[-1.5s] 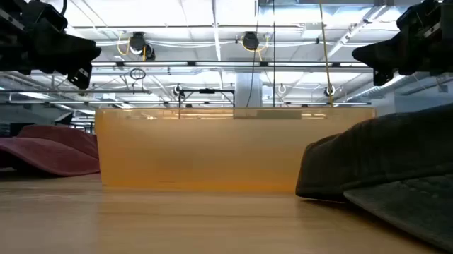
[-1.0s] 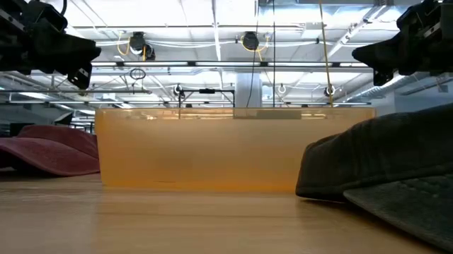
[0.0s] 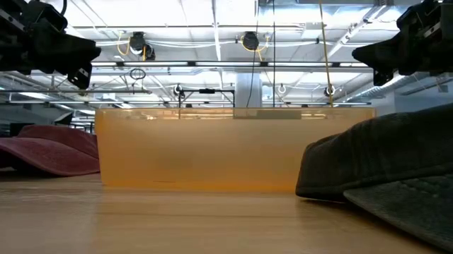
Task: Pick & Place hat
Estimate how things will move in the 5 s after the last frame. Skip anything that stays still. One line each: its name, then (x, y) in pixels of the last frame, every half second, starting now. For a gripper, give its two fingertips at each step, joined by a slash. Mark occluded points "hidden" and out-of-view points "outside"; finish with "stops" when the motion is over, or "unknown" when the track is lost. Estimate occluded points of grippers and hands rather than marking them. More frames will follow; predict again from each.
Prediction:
robot's left gripper: (102, 49)/(97, 45) (102, 49)/(97, 45) (102, 49)/(97, 45) (102, 49)/(97, 45) (102, 49)/(97, 45) (103, 47)/(98, 43) (106, 38)/(102, 34) (108, 18)/(106, 13) (124, 24)/(123, 21) (122, 44)/(117, 38) (66, 99)/(48, 92)
robot's right gripper: (352, 58)/(352, 58) (352, 58)/(352, 59) (352, 58)/(352, 58) (352, 59)/(352, 59) (352, 58)/(352, 58) (352, 56)/(352, 56) (352, 47)/(352, 47) outside (323, 20)/(323, 20) (295, 5)/(295, 7) (307, 16)/(305, 21)

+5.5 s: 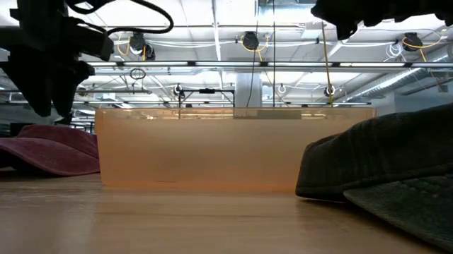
maroon baseball cap: (45, 150) (45, 150) (45, 150) (45, 150) (44, 150) (43, 143) (53, 112) (83, 80) (119, 70) (174, 90) (201, 99)
robot's left gripper: (63, 118)/(44, 118) (66, 127)/(49, 124) (61, 133)/(45, 132) (55, 133)/(50, 132) (39, 131)/(37, 130) (44, 127)/(42, 127) (67, 93)/(66, 92) (96, 59)/(96, 59) (132, 47)/(131, 46) (177, 63)/(176, 63) (212, 47)/(212, 47)
robot's right gripper: (313, 5)/(310, 10) (315, 4)/(312, 9) (316, 5)/(312, 11) (316, 10)/(313, 15) stops

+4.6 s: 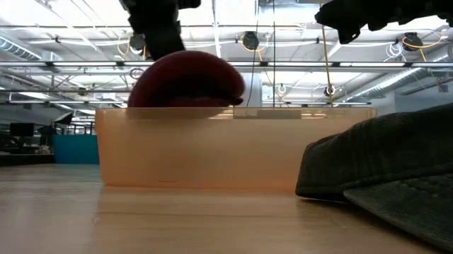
maroon baseball cap: (185, 95) (205, 100) (224, 106) (234, 118) (234, 159) stops
robot's left gripper: (189, 62)/(189, 61) (213, 57)/(213, 56) (223, 82)/(223, 81) (226, 83)/(225, 82) (226, 84)/(225, 80) (215, 16)/(213, 5) (181, 4)/outside outside outside outside (173, 31)/(171, 21)
robot's right gripper: (317, 12)/(313, 17) (317, 14)/(314, 18) (318, 17)/(314, 22) (318, 17)/(314, 22) (318, 17)/(314, 22) (319, 20)/(315, 24) (318, 31)/(315, 36) (318, 34)/(316, 38) (327, 62)/(325, 65) (327, 61)/(324, 65) (325, 74)/(324, 77)

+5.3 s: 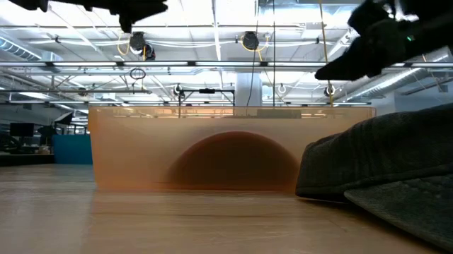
maroon baseball cap: hidden hidden hidden hidden hidden hidden hidden (364, 97) (330, 59) (286, 45) (253, 58)
robot's left gripper: (169, 4)/outside outside outside outside outside outside stops
robot's right gripper: (315, 73)/(314, 74) (375, 86)/(372, 88) (414, 116)/(407, 116) (415, 129)/(410, 127) (415, 133)/(409, 132) (411, 132)/(408, 132) (412, 139)/(412, 139) (363, 87)/(363, 88) (315, 35)/(315, 35) (271, 26)/(271, 26) (255, 58)/(255, 58)

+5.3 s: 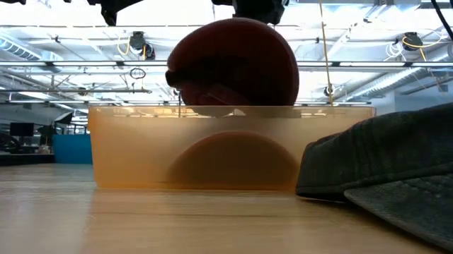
maroon baseball cap: (234, 69) (254, 62) (251, 77) (241, 99) (236, 112) (235, 116) (233, 126) (232, 136) (231, 138) (232, 138) (237, 141)
robot's right gripper: (233, 52)/(233, 53) (251, 52)/(251, 53) (240, 77)/(240, 79) (217, 75)/(216, 84) (231, 45)/(229, 54) (237, 58)/(233, 65) (228, 88)/(226, 91) (218, 115)/(216, 116) (231, 69)/(228, 70) (195, 103)/(194, 104) (208, 139)/(208, 138)

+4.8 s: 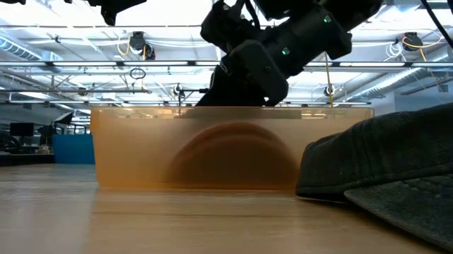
maroon baseball cap: (234, 162) (246, 161) stops
maroon baseball cap: (233, 141) (242, 140) stops
translucent orange plastic bin: (232, 149) (240, 149) (243, 149) stops
robot's left gripper: outside outside outside outside (157, 1)/outside (158, 1)/outside (158, 0)/outside (158, 0)/outside (158, 3)/outside stops
robot's right gripper: (194, 133)/(194, 132) (204, 129)/(204, 129) (234, 73)/(233, 74) (256, 86)/(256, 87) (257, 79)/(254, 83) (229, 124)/(226, 124) (227, 134)/(225, 134) (225, 84)/(224, 86) (274, 69)/(271, 73) (296, 74)/(294, 76) (299, 75)/(296, 76)

